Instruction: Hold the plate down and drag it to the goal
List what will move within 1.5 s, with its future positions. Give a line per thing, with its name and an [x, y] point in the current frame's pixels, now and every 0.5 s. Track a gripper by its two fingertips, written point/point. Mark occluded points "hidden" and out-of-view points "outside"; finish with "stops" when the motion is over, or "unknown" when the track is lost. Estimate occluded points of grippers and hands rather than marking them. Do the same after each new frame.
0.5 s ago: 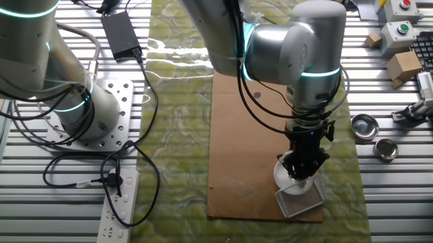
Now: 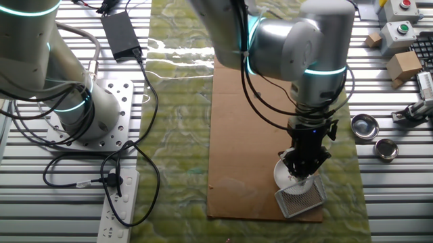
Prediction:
gripper: [300, 184]/[300, 184] [300, 181]/[300, 181] [299, 175]/[299, 175] [296, 165]/[296, 165]

